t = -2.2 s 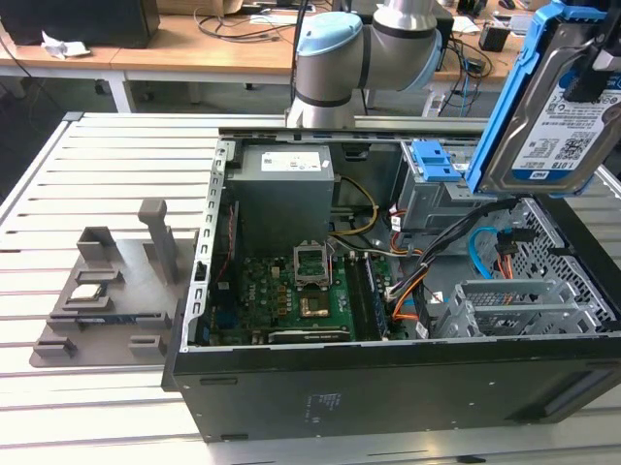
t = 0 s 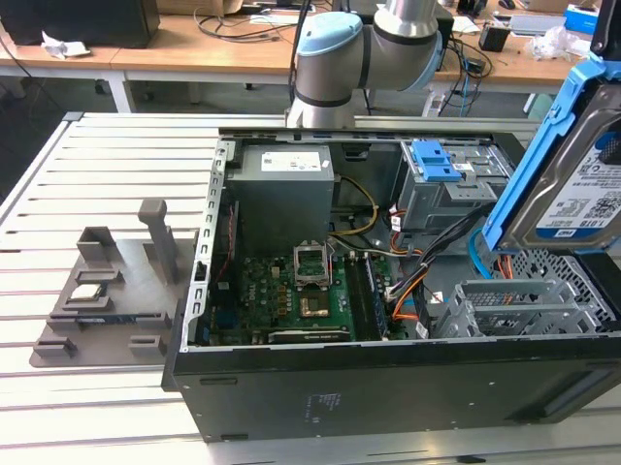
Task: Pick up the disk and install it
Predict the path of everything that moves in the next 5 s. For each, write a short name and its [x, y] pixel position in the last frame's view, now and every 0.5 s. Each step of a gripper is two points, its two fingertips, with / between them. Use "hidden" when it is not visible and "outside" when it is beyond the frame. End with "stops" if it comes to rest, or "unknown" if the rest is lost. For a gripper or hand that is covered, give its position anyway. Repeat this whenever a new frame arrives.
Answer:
hard disk in blue caddy: [579, 165] [575, 172] [571, 179] [567, 185] [563, 191] [560, 196] [558, 200] [556, 203] [555, 206] [553, 209] [553, 212]
black robot gripper: [613, 161]/[604, 147] [608, 169]/[600, 155] [604, 176]/[595, 162] [599, 182]/[590, 169] [595, 188]/[586, 174] [591, 193]/[583, 180] [588, 198]/[580, 185] [586, 201]/[578, 188] [584, 204]/[576, 191] [581, 207]/[574, 194] [580, 211]/[572, 197]

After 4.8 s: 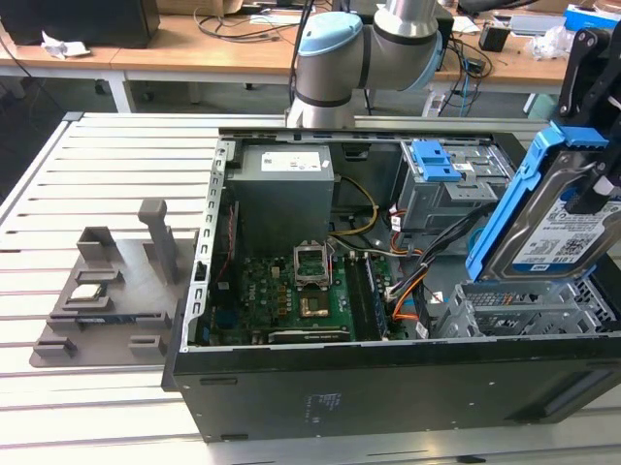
hard disk in blue caddy: [552, 210] [553, 214] [554, 218] [556, 222] [556, 225] [556, 226] [556, 227] [556, 228] [552, 233] [546, 239] [540, 245]
black robot gripper: [580, 209]/[572, 196] [580, 214]/[572, 200] [580, 218]/[572, 204] [580, 222]/[572, 209] [580, 225]/[572, 211] [580, 226]/[572, 212] [580, 227]/[572, 214] [580, 228]/[572, 215] [575, 233]/[568, 220] [568, 239]/[561, 226] [562, 245]/[555, 232]

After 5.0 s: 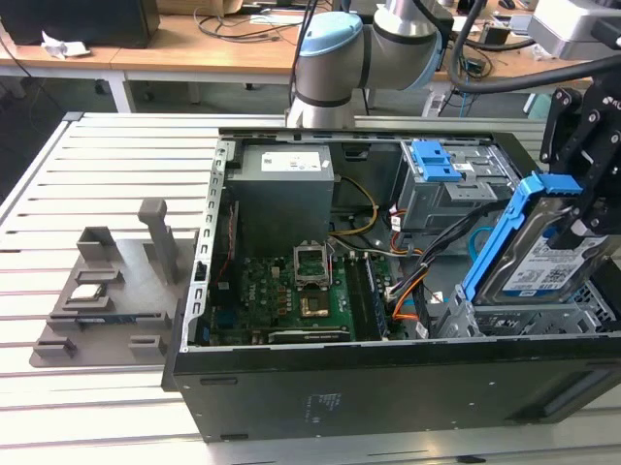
hard disk in blue caddy: [540, 245] [536, 250] [533, 254] [531, 258] [528, 262] [527, 262] [515, 288] [503, 313] stops
black robot gripper: [562, 245]/[555, 232] [556, 251]/[550, 238] [553, 255]/[546, 242] [550, 260]/[543, 246] [547, 264]/[540, 250] [546, 264]/[540, 251] [546, 266]/[535, 245] [545, 267]/[530, 239] [542, 263]/[532, 243] [540, 258]/[534, 247] [543, 254]/[540, 249]

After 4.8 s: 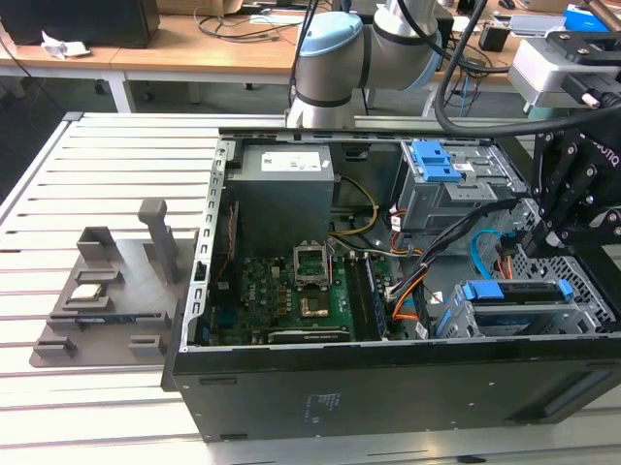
black robot gripper: [539, 255]/[536, 249] [550, 253]/[547, 248] [561, 252]/[558, 247] [569, 251]/[566, 246] [574, 248]/[571, 243] [565, 244]/[562, 240] [547, 238]/[544, 234] [529, 240]/[526, 236] [526, 240]/[523, 236] [529, 245]/[519, 228] [529, 246]/[519, 228]

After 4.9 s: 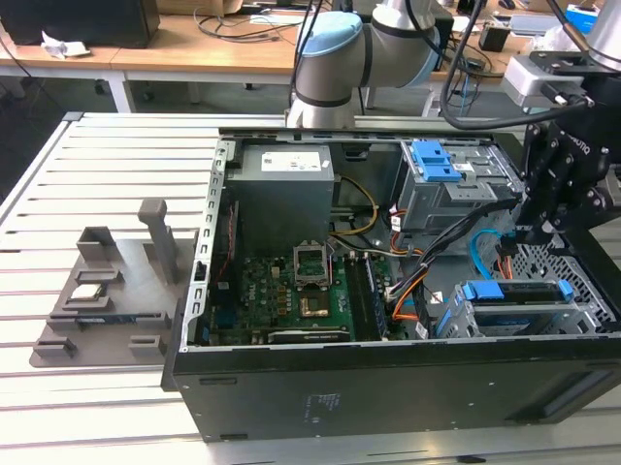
black power connector with orange wires: [519, 237] [519, 237] [518, 239] [517, 241] [518, 243] [518, 244] [518, 245] [519, 246] [521, 251] [523, 257] [527, 265]
black robot gripper: [530, 246]/[519, 228] [528, 248]/[517, 230] [526, 247]/[519, 233] [524, 244]/[521, 238] [524, 245]/[522, 240] [525, 247]/[522, 241] [525, 248]/[522, 242] [526, 249]/[523, 244] [527, 254]/[524, 248] [529, 260]/[526, 254] [533, 268]/[530, 262]

